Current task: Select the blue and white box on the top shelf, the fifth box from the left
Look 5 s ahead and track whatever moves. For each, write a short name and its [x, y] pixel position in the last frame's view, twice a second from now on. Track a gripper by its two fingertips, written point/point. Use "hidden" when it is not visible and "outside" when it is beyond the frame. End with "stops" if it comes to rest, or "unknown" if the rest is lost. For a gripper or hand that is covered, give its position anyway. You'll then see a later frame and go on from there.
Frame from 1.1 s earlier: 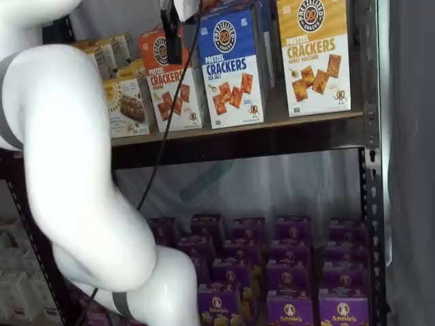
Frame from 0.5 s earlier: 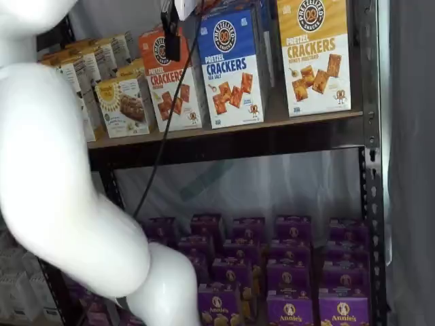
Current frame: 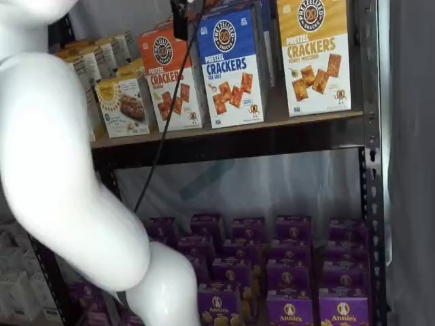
robot gripper: [180, 39]/[186, 31] [192, 29]/[198, 21] [197, 28]/[202, 21] [202, 29]/[207, 21] [208, 31]/[213, 23] [213, 33]/[218, 24] [215, 38]/[220, 29] [214, 43]/[220, 34] [212, 45]/[218, 36] stops

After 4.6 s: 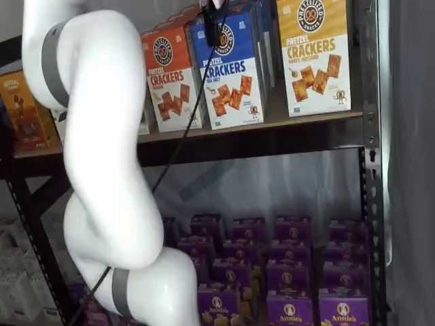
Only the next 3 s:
blue and white pretzel crackers box: [230, 69] [228, 70] [227, 70] [226, 71] [222, 79] [218, 87] [215, 94]
robot gripper: [213, 46]/[217, 38] [213, 46]/[217, 38] [212, 46]/[217, 39] [212, 47]/[217, 39] [207, 54]/[213, 46] [203, 61]/[209, 53] [199, 67]/[205, 58]

